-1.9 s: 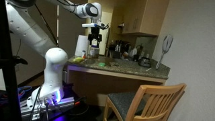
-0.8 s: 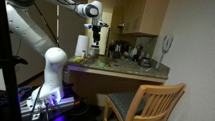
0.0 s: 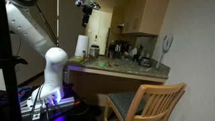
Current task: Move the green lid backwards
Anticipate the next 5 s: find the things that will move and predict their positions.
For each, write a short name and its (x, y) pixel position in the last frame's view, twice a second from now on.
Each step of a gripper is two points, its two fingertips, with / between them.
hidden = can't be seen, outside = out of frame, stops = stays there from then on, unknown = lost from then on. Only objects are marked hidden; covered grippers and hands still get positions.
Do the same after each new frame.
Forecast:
gripper: (85, 27)/(83, 26) (85, 14)/(83, 13) (93, 33)/(92, 31) (92, 46)/(93, 44) (94, 54)/(95, 51) (95, 58)/(96, 55) (97, 58)/(100, 55) (98, 58)/(101, 55) (97, 58)/(101, 55) (95, 59)/(100, 57) (94, 58)/(100, 57)

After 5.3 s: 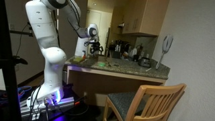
gripper: (94, 56)/(101, 55) (94, 54)/(101, 53) (102, 56)/(109, 56) (100, 57)/(107, 57) (97, 59)/(105, 59) (98, 63)/(106, 63) (99, 63)/(106, 64) (99, 63)/(107, 64) (99, 63)/(106, 63) stops

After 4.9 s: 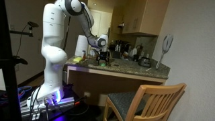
green lid: (102, 65) (102, 65) (98, 63) (92, 62) (93, 61) (95, 61) (97, 61) (99, 61) stops
gripper: (99, 64)/(106, 65) (99, 64)/(105, 65) (96, 63)/(102, 64) (90, 61)/(95, 62) (90, 61)/(95, 61) (91, 61)/(96, 60) (95, 61)/(100, 61) (96, 60)/(101, 61) (97, 60)/(102, 61) stops

